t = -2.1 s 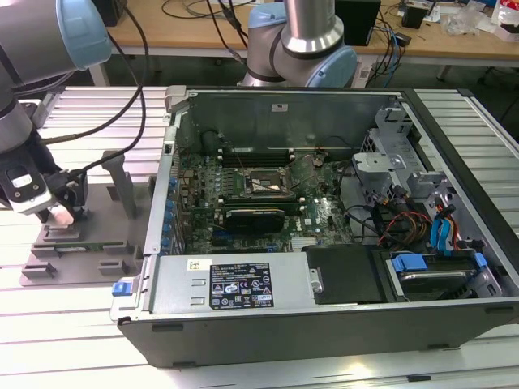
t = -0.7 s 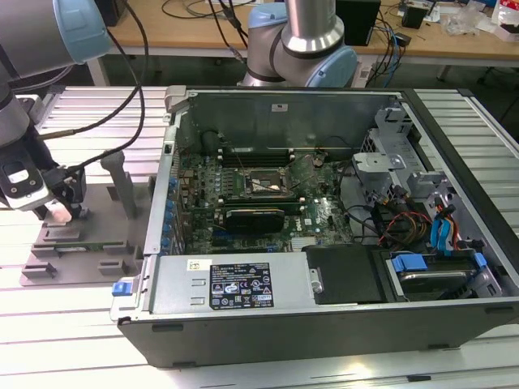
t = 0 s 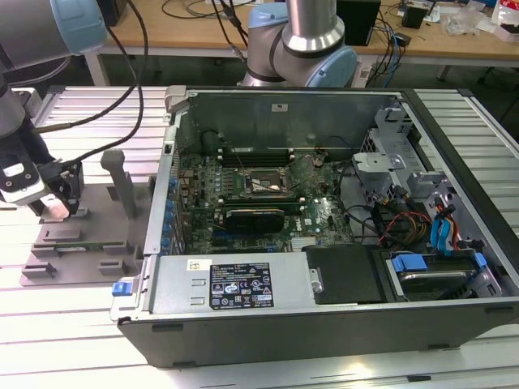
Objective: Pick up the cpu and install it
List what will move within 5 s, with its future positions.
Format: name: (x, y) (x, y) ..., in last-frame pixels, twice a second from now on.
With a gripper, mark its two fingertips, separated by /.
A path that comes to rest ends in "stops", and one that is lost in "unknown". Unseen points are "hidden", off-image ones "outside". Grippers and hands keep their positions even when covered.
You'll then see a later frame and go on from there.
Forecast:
square silver CPU: (55, 209) (52, 206) (49, 203) (46, 200) (44, 196) (42, 193) (40, 189) (37, 185) (34, 181) (31, 176) (28, 172)
gripper: (79, 213)/(51, 215) (76, 208)/(47, 210) (74, 205)/(45, 207) (72, 202)/(43, 204) (70, 199)/(41, 201) (68, 196)/(38, 198) (66, 193)/(36, 195) (65, 191)/(34, 193) (63, 188)/(32, 189) (59, 182)/(28, 184) (56, 177)/(24, 179)

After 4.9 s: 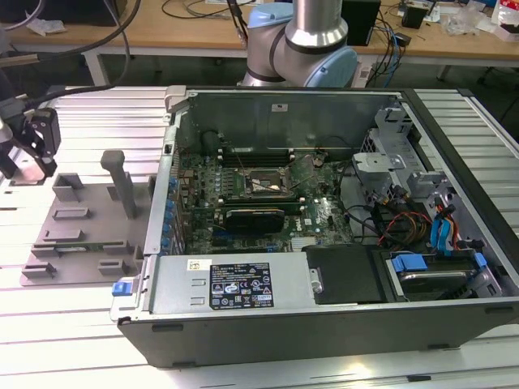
square silver CPU: (28, 173) (26, 169) (23, 165) (20, 160) (17, 156) (14, 152) (11, 148) (7, 141) (4, 135) (2, 130) (1, 122)
gripper: (57, 178)/(25, 180) (54, 174)/(22, 176) (52, 170)/(19, 172) (49, 166)/(15, 168) (47, 163)/(13, 165) (44, 158)/(10, 160) (42, 154)/(7, 156) (38, 147)/(2, 149) (35, 143)/outside (33, 138)/outside (29, 132)/outside

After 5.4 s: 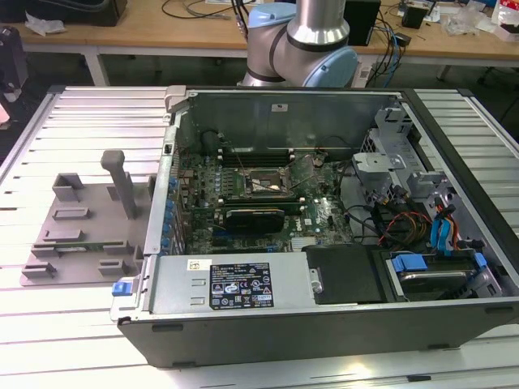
square silver CPU: (0, 116) (0, 115) (2, 115) (6, 115) (12, 115) (19, 115) (25, 115) (34, 115) (46, 115) (58, 115) (71, 115)
gripper: (25, 125)/outside (24, 124)/outside (32, 124)/outside (37, 124)/outside (44, 124)/(6, 125) (52, 124)/(14, 125) (59, 124)/(22, 125) (65, 123)/(27, 125) (75, 123)/(38, 125) (83, 123)/(47, 125) (93, 123)/(56, 125)

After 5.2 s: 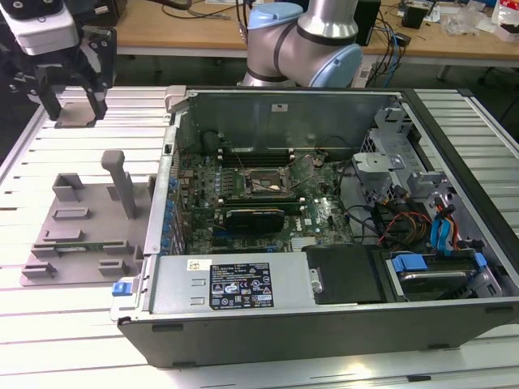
square silver CPU: (75, 115) (90, 115) (104, 115) (116, 115) (127, 115) (143, 114) (160, 114) (179, 114) (197, 114) (216, 114) (250, 115)
gripper: (99, 123)/(63, 125) (114, 123)/(78, 124) (130, 123)/(94, 124) (142, 122)/(106, 124) (151, 122)/(116, 124) (165, 122)/(130, 124) (178, 122)/(143, 124) (190, 122)/(155, 123) (206, 122)/(172, 123) (236, 121)/(202, 123) (260, 121)/(226, 122)

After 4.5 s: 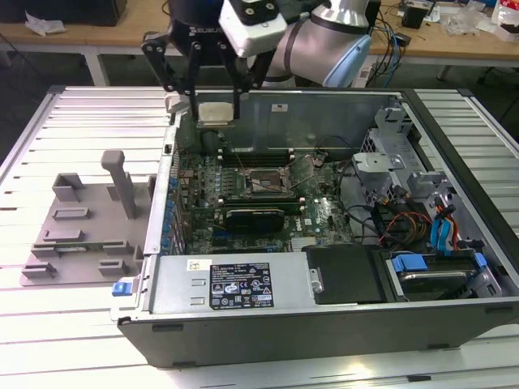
square silver CPU: (216, 114) (250, 115) (277, 118) (280, 125) (277, 132) (274, 133) (271, 135) (270, 134) stops
gripper: (236, 121)/(202, 123) (260, 121)/(226, 122) (292, 121)/(259, 123) (294, 134)/(263, 135) (290, 137)/(261, 138) (288, 139)/(260, 141) (284, 139)/(256, 140) (279, 139)/(252, 140) stops

